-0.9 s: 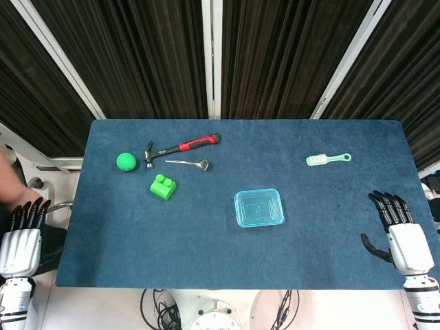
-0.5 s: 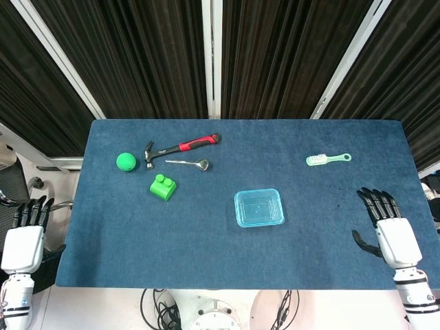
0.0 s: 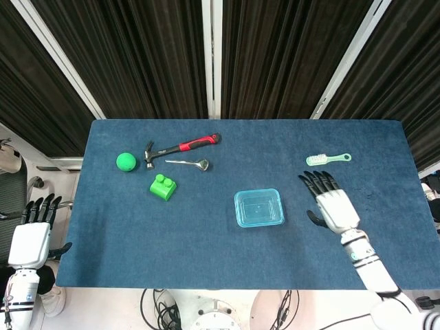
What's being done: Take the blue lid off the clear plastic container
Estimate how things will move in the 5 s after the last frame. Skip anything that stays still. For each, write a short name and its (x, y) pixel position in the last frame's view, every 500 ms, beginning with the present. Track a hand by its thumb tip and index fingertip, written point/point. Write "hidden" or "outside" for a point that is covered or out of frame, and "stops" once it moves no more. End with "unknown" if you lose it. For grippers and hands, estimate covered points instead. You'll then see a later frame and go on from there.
blue plastic lid: (259, 208) (259, 208) (238, 210) (225, 212) (225, 212) (225, 212) (225, 211) (227, 210) stops
clear plastic container: (258, 208) (258, 208) (237, 211) (225, 212) (225, 212) (225, 212) (225, 212) (227, 210) stops
left robot hand: (71, 243)/(61, 197) (72, 243)/(62, 196) (81, 239)/(76, 192) (114, 234)/(121, 189) (171, 230)/(197, 190) (203, 232)/(233, 195) (213, 231)/(238, 192) (215, 228)/(237, 190) (215, 228)/(236, 190) stops
right robot hand: (308, 210)/(298, 176) (291, 202)/(280, 168) (264, 211)/(249, 177) (268, 211)/(257, 176) (312, 206)/(313, 168) (325, 213)/(328, 174) (303, 220)/(299, 184) (267, 228)/(255, 195) (252, 232)/(238, 199) (244, 231)/(230, 198) (242, 229)/(229, 198)

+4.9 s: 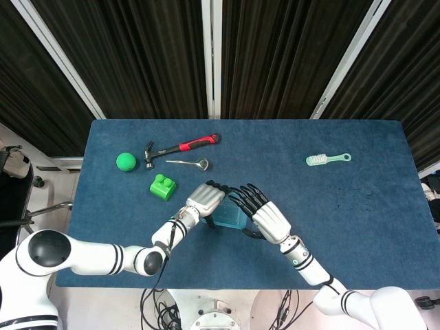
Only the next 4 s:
blue plastic lid: (224, 208) (225, 207) (225, 206) (227, 206) (231, 205) (241, 191) (265, 180) (281, 192) (282, 199)
clear plastic container: (224, 208) (224, 209) (224, 210) (225, 212) (232, 214) (241, 218) (244, 219) stops
left robot hand: (213, 226)/(233, 189) (215, 228)/(235, 189) (216, 229)/(237, 188) (215, 229)/(236, 187) (202, 226)/(221, 184) (185, 219)/(201, 176) (154, 211)/(159, 165) (107, 212)/(101, 164) (72, 228)/(60, 181)
right robot hand: (242, 230)/(228, 197) (243, 227)/(230, 202) (243, 223)/(234, 211) (244, 222)/(238, 216) (246, 215)/(240, 209) (256, 201)/(251, 194) (277, 186)/(274, 178) (304, 200)/(302, 168) (360, 233)/(369, 190)
human hand: outside outside outside outside outside (1, 262)/(14, 260) (11, 247)/(25, 241) (5, 228)/(27, 228) (5, 223)/(23, 221)

